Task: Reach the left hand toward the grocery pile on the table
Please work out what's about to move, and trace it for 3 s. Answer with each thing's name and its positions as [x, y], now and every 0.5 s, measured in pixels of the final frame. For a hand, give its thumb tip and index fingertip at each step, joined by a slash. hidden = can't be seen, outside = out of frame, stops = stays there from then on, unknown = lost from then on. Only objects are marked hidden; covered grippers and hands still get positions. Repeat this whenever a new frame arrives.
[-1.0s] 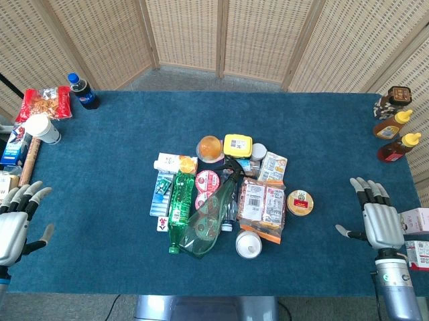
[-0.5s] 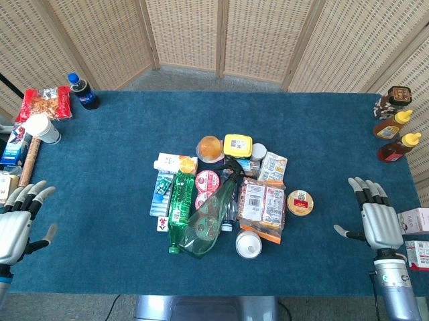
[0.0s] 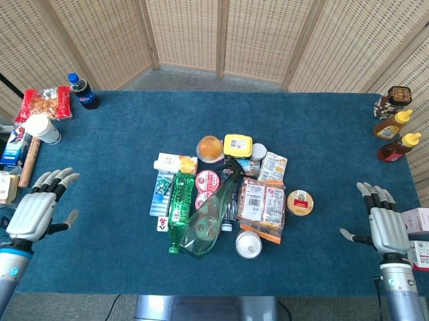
orange juice carton: [176, 164] [176, 164] [176, 164] [176, 164] [177, 164] [175, 165] [172, 151]
left robot hand: [76, 211]/[78, 175] [116, 198]/[121, 159] [142, 182]/[147, 145] [162, 176]/[168, 142] [176, 177]/[184, 144] [172, 175]/[176, 153] [168, 162]/[168, 138]
right robot hand: [340, 229]/[358, 183] [353, 231]/[373, 186] [361, 232]/[385, 187] [374, 235]/[401, 190] [381, 236]/[412, 193] [387, 237]/[421, 194] [383, 235]/[417, 192]

